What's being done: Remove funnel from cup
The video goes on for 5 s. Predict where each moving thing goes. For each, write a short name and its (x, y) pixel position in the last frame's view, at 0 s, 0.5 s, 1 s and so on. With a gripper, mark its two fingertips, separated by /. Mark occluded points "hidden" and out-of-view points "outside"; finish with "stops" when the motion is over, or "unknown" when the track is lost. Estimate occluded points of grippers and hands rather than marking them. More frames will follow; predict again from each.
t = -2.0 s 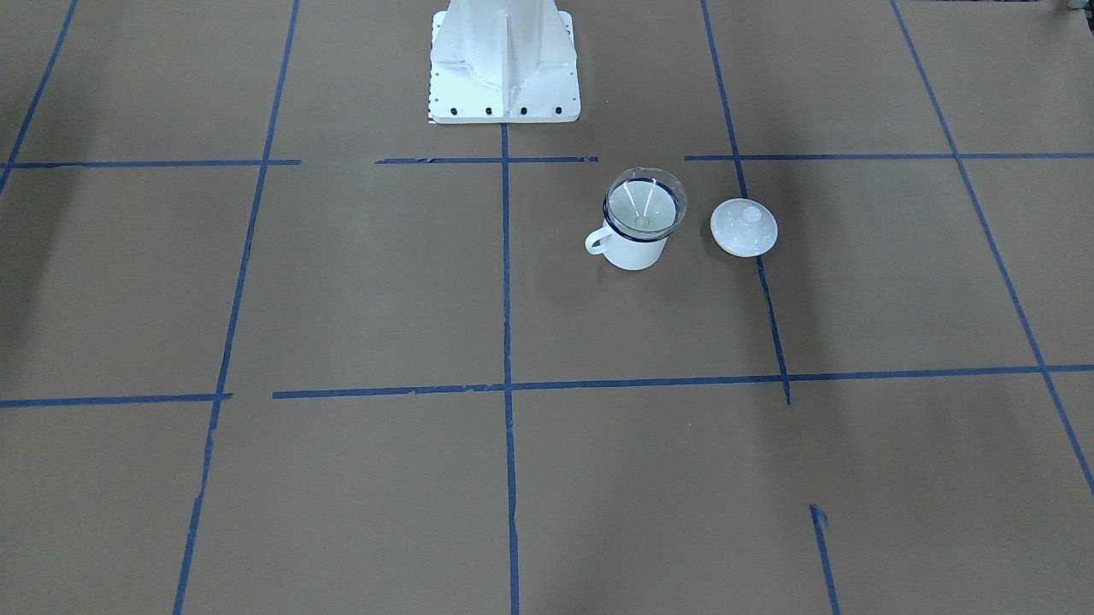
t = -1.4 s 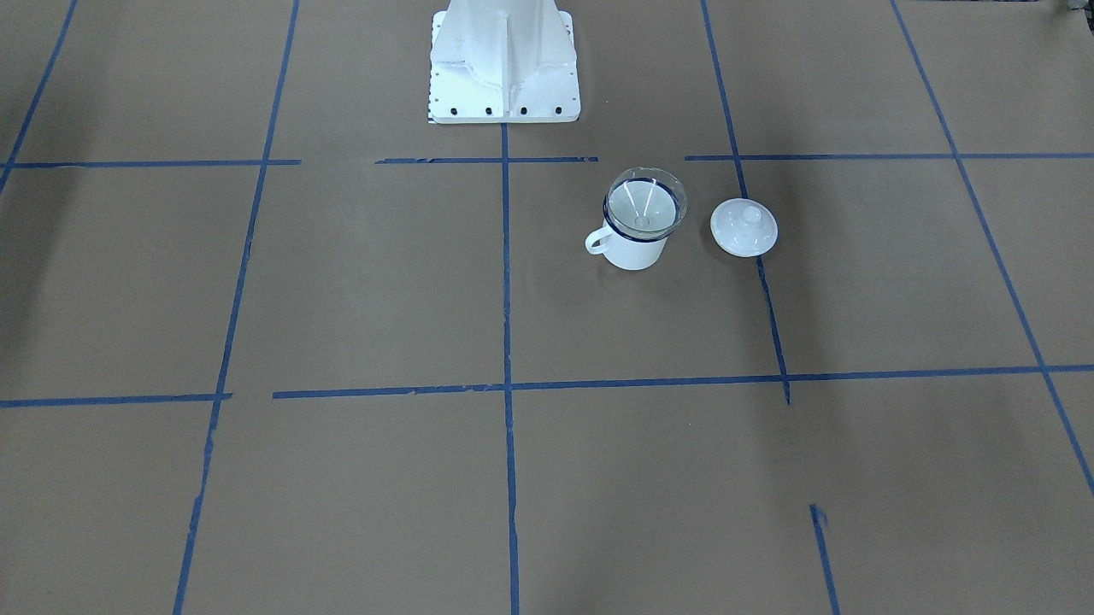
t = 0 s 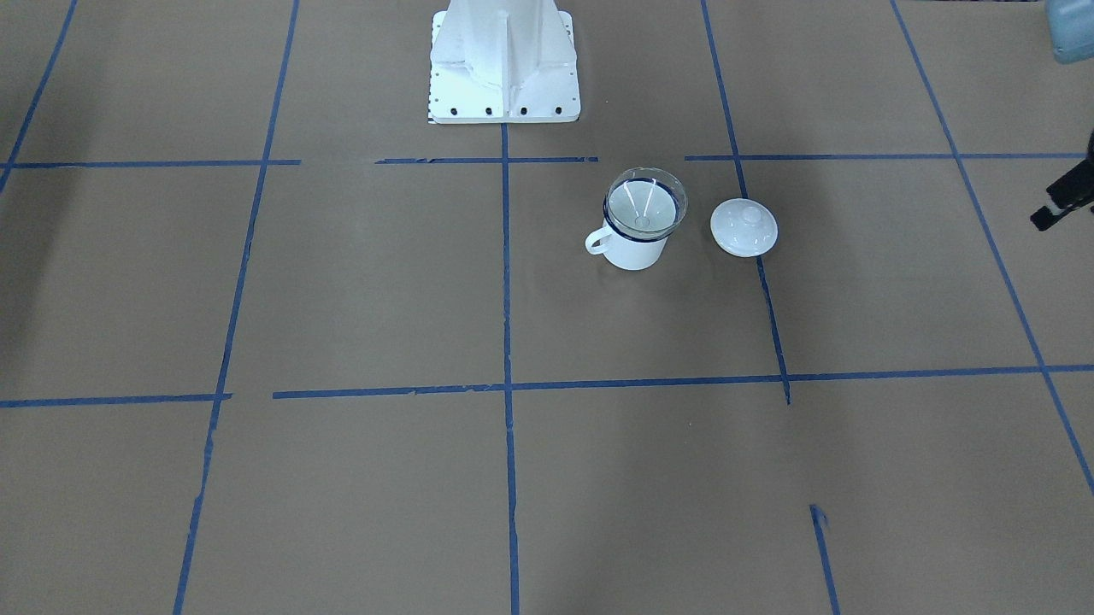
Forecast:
robot's left gripper: (1090, 219)/(1035, 227) (874, 227)/(830, 255) (737, 209)/(694, 247) (675, 206)/(636, 246) (655, 203)/(622, 239) (645, 208)/(620, 234) (641, 211)/(619, 235) (639, 216)/(620, 236) (632, 222)/(622, 232) (621, 224)/(620, 225) (633, 219)/(632, 220)

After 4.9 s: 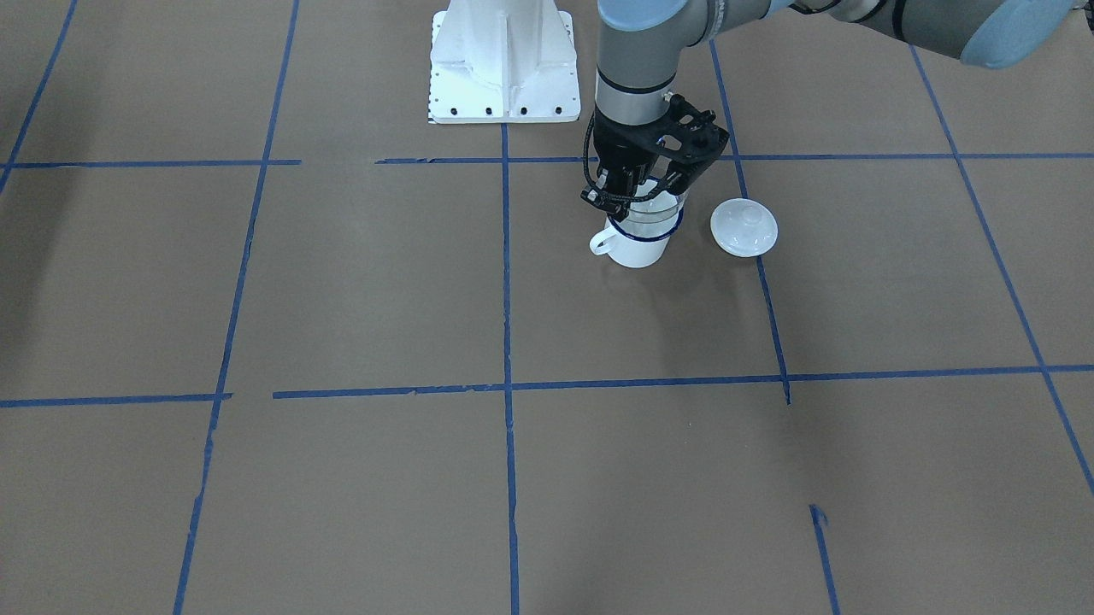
clear funnel: (644, 188) (657, 256) (670, 324) (679, 357) (687, 385) (696, 413) (698, 421) (699, 423) stops
robot's left gripper: (626, 215)/(625, 217) (649, 252)/(647, 254) (654, 328)/(653, 329) (697, 421)/(696, 422) (724, 436)/(724, 436) (702, 427)/(702, 428) (695, 427)/(695, 428) (695, 428)/(695, 429) (703, 414)/(692, 430) (737, 348)/(700, 372) (814, 266)/(770, 295)

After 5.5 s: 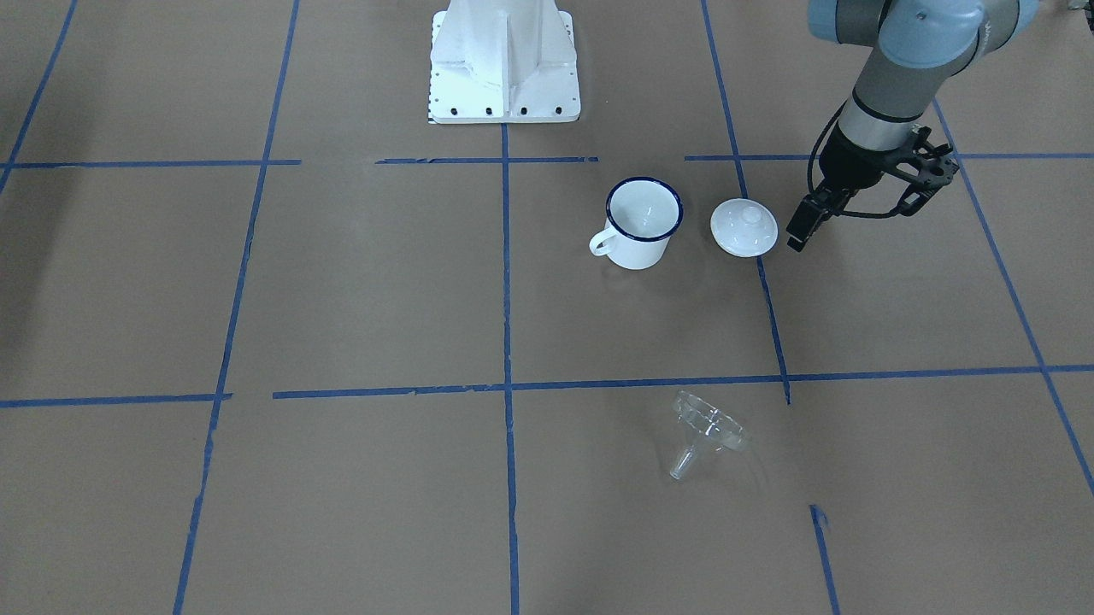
white round lid: (744, 227) (744, 227) (744, 227) (744, 227) (736, 206) (721, 194) (694, 196) (668, 198) (650, 200) stops
robot's left gripper: (826, 214)/(791, 246) (786, 208)/(755, 240) (769, 204)/(741, 232) (756, 213)/(744, 224) (750, 191)/(737, 203) (717, 166)/(703, 180) (684, 176)/(669, 191) (671, 182)/(657, 196) (662, 180)/(647, 194) stops

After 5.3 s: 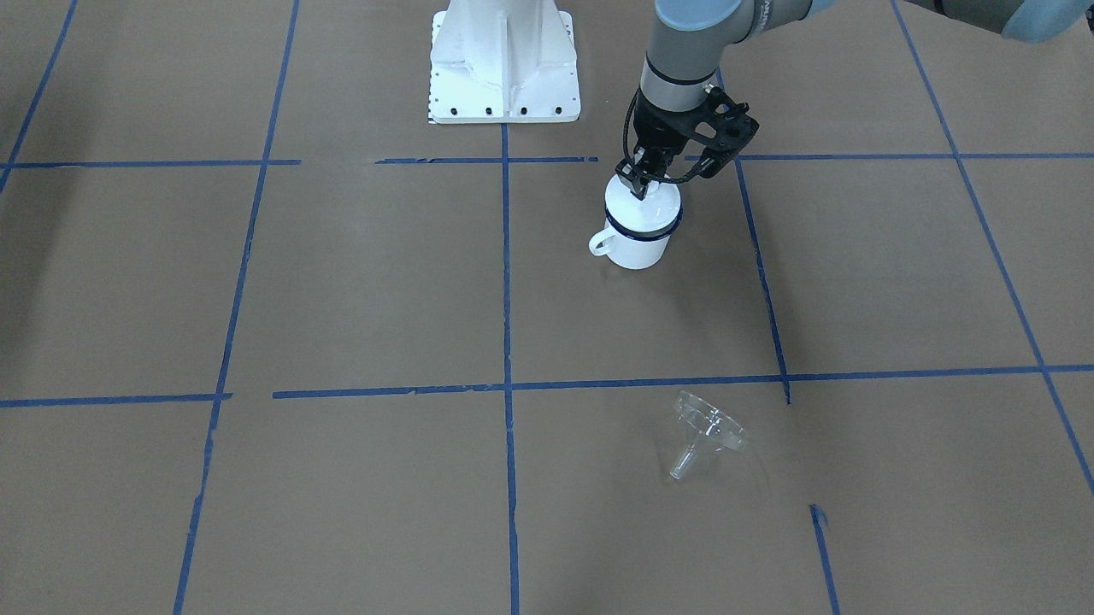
robot's left gripper: (655, 182)/(640, 196) (656, 188)/(641, 201) (665, 180)/(634, 207) (712, 194)/(663, 223) (905, 230)/(841, 248) outside/(1089, 231) outside outside outside stops

